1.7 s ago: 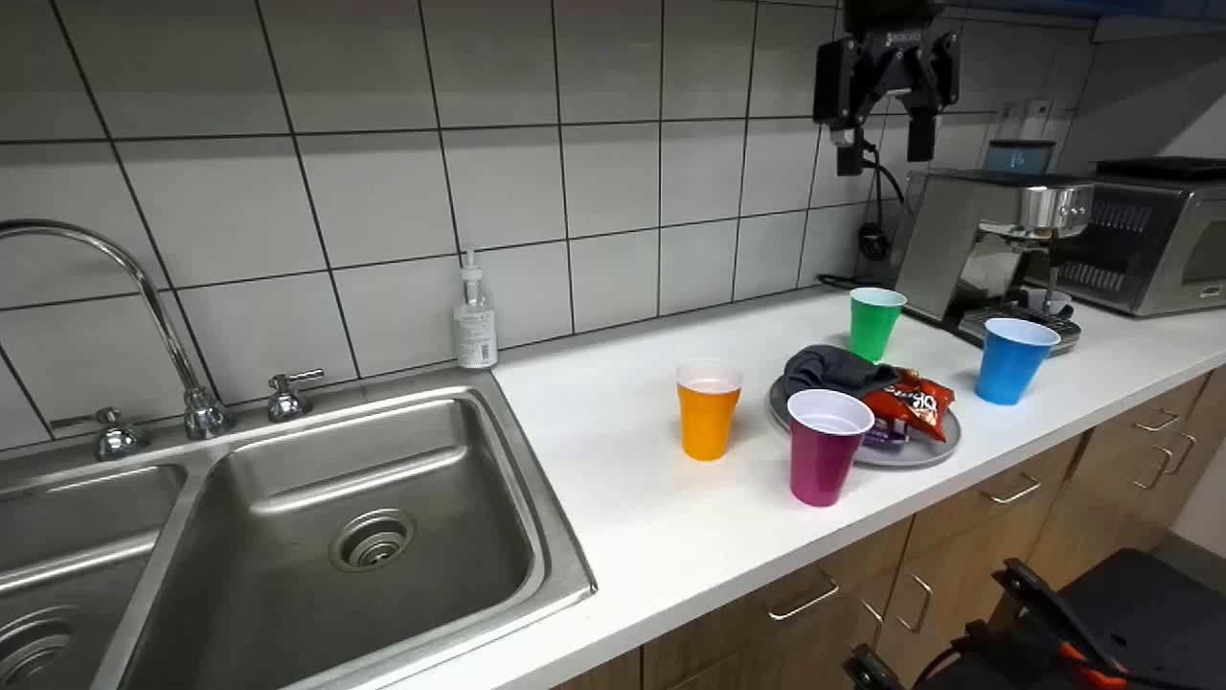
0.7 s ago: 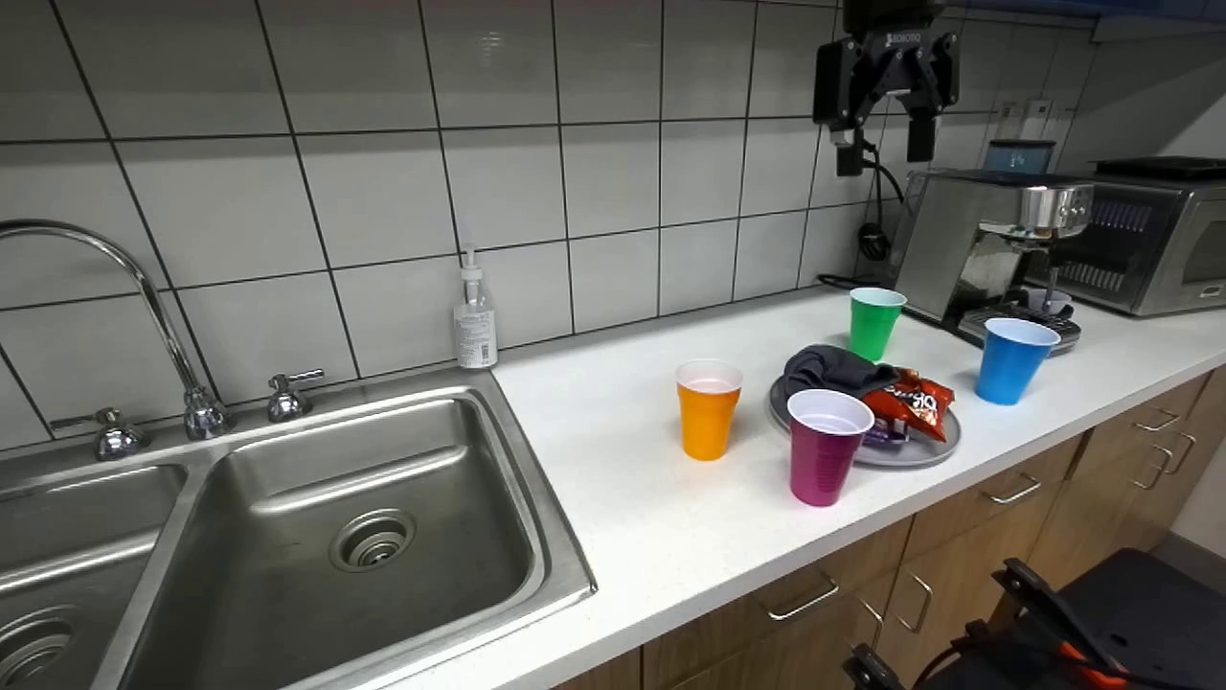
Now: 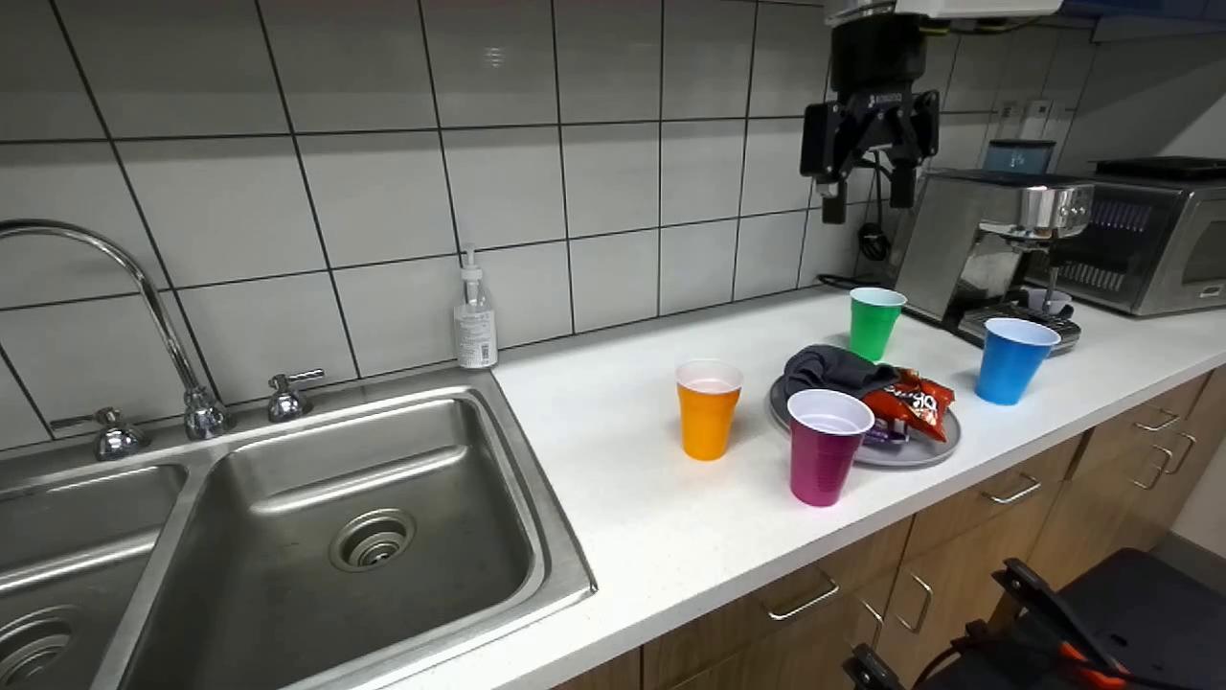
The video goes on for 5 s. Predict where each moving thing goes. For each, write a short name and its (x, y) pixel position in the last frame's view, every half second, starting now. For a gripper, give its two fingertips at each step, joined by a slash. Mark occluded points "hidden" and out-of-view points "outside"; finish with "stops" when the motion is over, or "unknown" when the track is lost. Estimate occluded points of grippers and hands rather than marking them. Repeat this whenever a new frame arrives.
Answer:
gripper: (897, 207)/(839, 222) (893, 239)/(837, 255) (902, 265)/(847, 282) (902, 298)/(846, 314) (881, 318)/(825, 332) (854, 327)/(798, 336) (851, 327)/(796, 335) (844, 334)/(787, 339) (834, 347)/(776, 347) (832, 357)/(775, 356) (835, 368)/(779, 367)

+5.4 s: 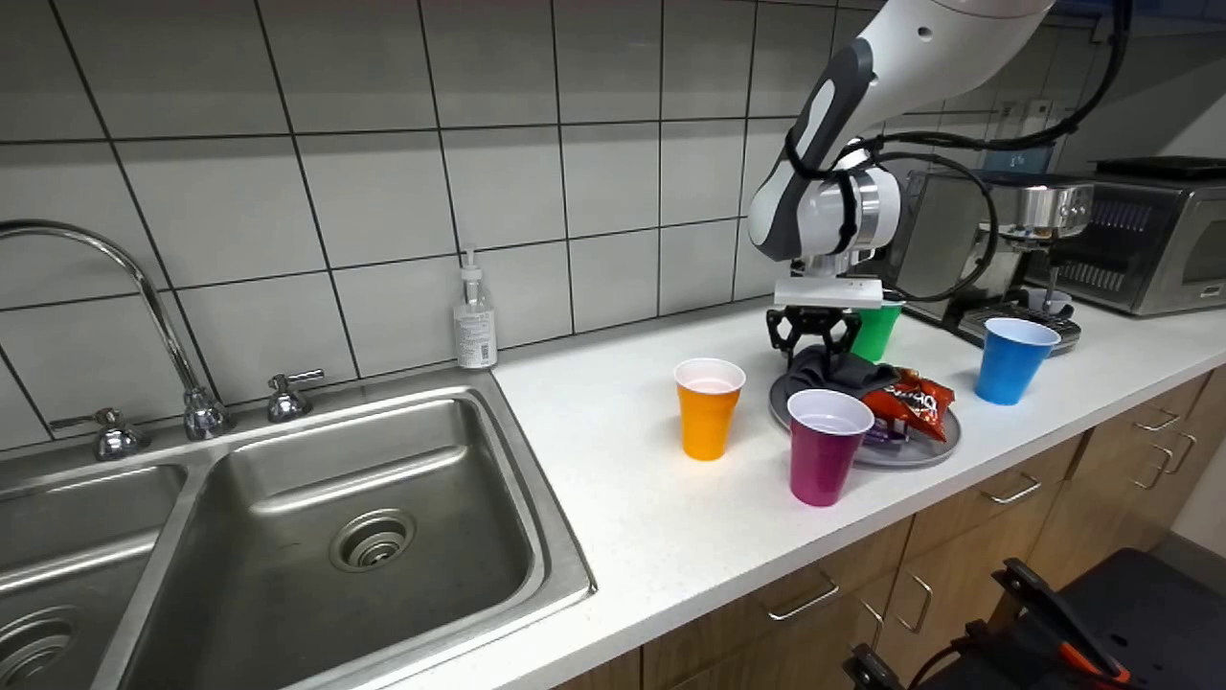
dark grey cloth: (835, 372) (838, 371) (832, 365) (806, 355) (778, 349) (749, 338) (734, 341) (726, 351) (715, 358) stops
gripper: (825, 372)/(791, 371) (814, 373)/(810, 372) (815, 351)/(812, 351) (799, 322)/(795, 322) (772, 312)/(769, 312) (744, 299)/(740, 298) (717, 297)/(714, 297) (710, 324)/(706, 324) (733, 328)/(710, 328) (788, 316)/(735, 319) (853, 315)/(793, 323)

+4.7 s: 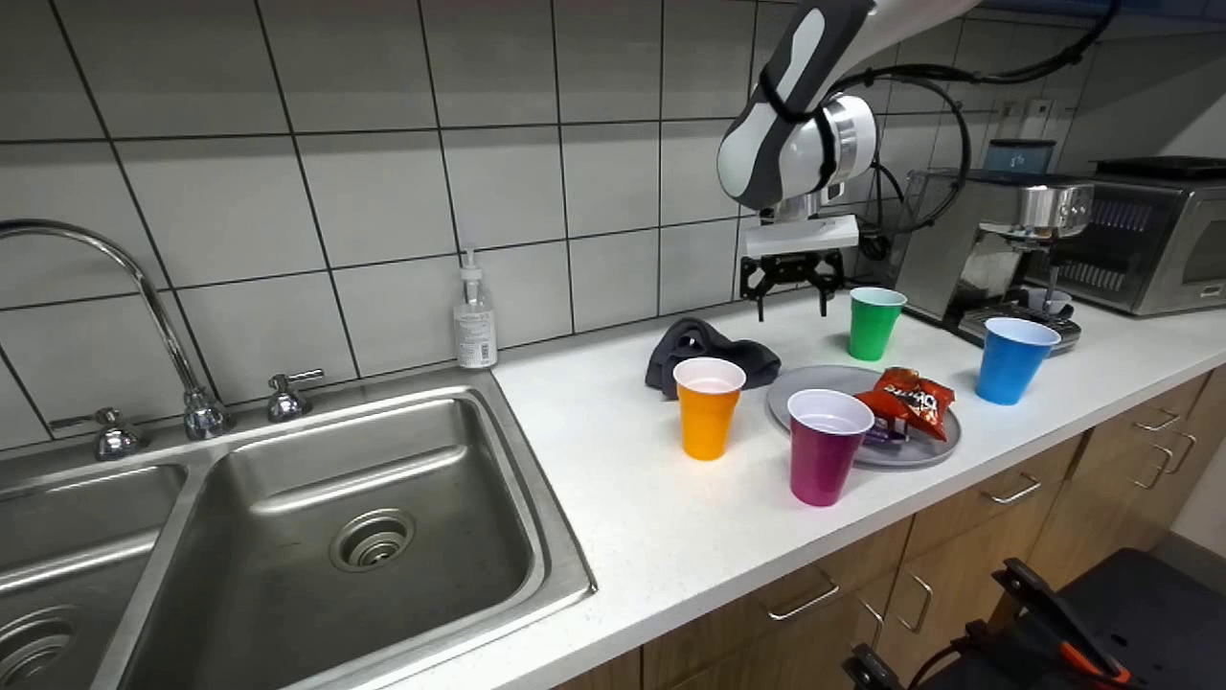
red chip bag: (910, 401) (910, 401) (910, 401) (910, 401) (910, 401) (909, 401) (907, 401) (906, 400) (904, 398) (898, 389) (872, 364)
gripper: (820, 314)/(764, 320) (877, 318)/(815, 325) (921, 328)/(855, 335) (944, 341)/(877, 347) (940, 350)/(874, 352) (938, 367)/(872, 368) (934, 379)/(874, 380) (914, 384)/(890, 385) (904, 383)/(903, 383) (900, 376)/(899, 376) (875, 347)/(875, 347)

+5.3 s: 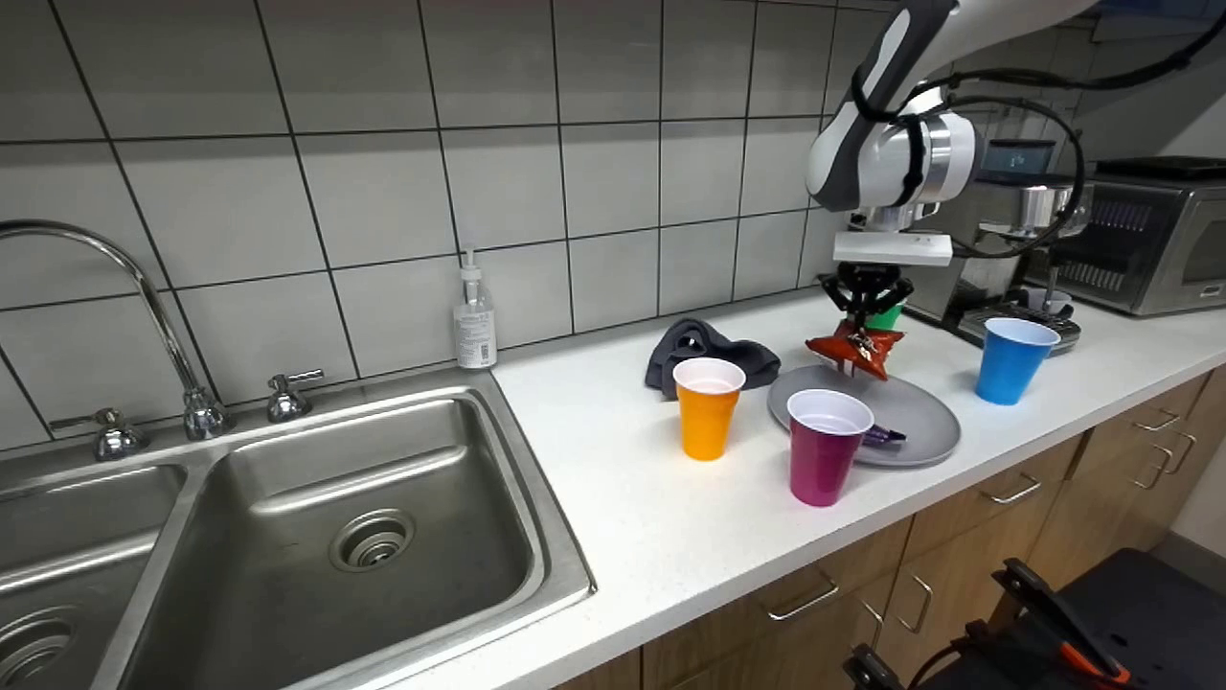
red chip bag: (854, 349) (831, 342) (813, 338) (796, 336) stops
gripper: (858, 334)/(858, 334) (833, 327)/(832, 327) (816, 320)/(816, 320) (799, 323)/(798, 323) (797, 328)/(785, 326) (816, 310)/(776, 307) (845, 313)/(792, 310) (871, 329)/(815, 329) (887, 342)/(834, 347) (890, 351)/(842, 361) (892, 352)/(845, 363)

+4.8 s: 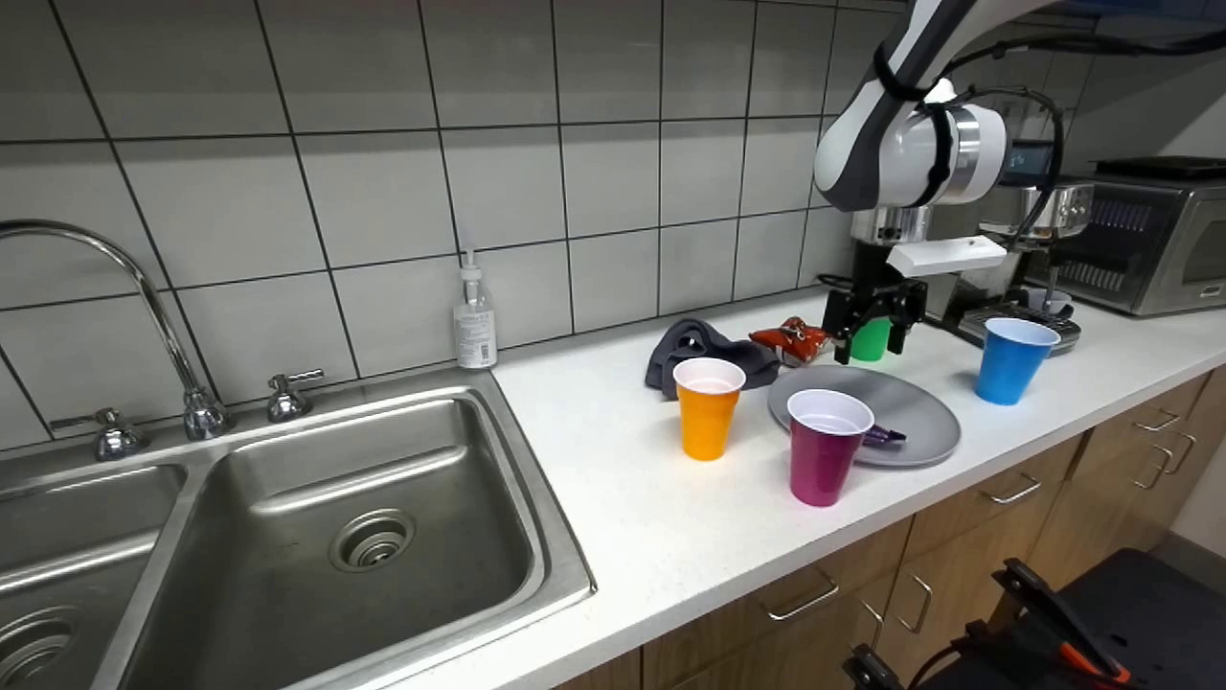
gripper: (892, 352)/(845, 363) (891, 352)/(845, 364) (874, 360)/(827, 372) (863, 364)/(819, 378) (863, 375)/(828, 394) (860, 386)/(832, 409) (853, 399)/(829, 425) (852, 408)/(830, 435) (847, 423)/(838, 434) (844, 426)/(841, 430) (856, 411)/(851, 416)

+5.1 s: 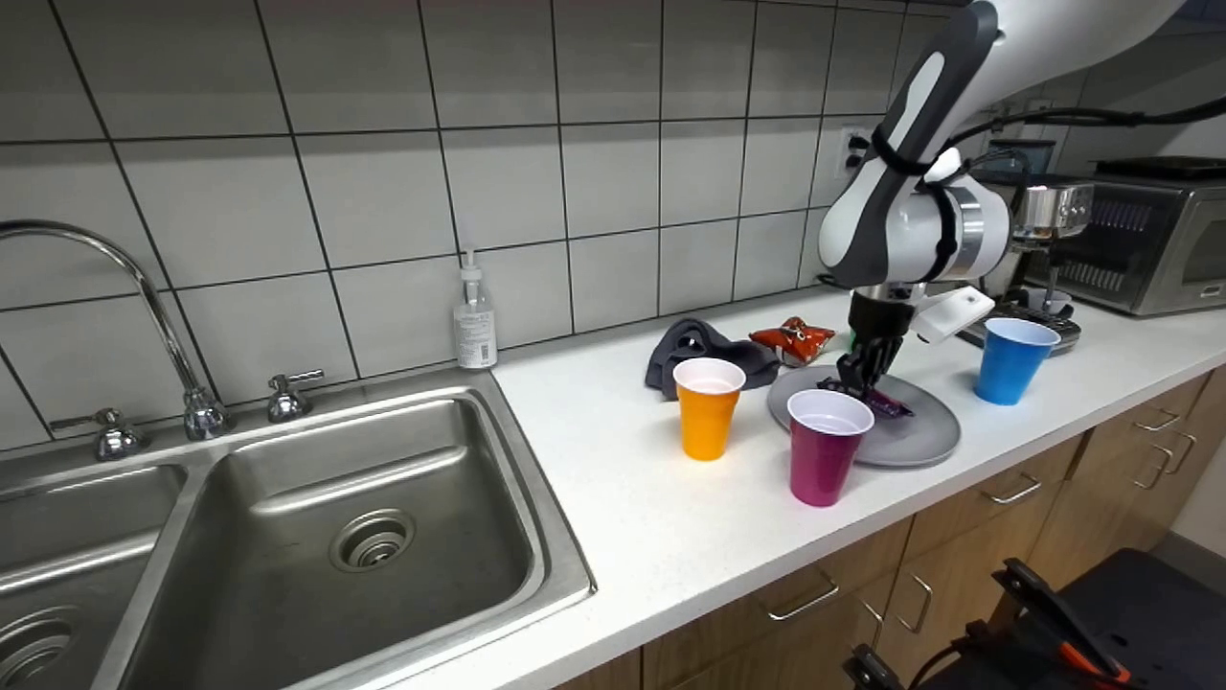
purple snack bar: (866, 399) (889, 377) (903, 367) (916, 358) (928, 352) (931, 365) stops
gripper: (860, 404)/(856, 408) (886, 379)/(880, 383) (915, 374)/(907, 376) (925, 360)/(916, 361) (930, 354)/(921, 355) (938, 353)/(928, 353) (949, 355)/(922, 355) (961, 341)/(904, 343) (959, 332)/(902, 333) (957, 306)/(900, 308) (958, 294)/(902, 298)

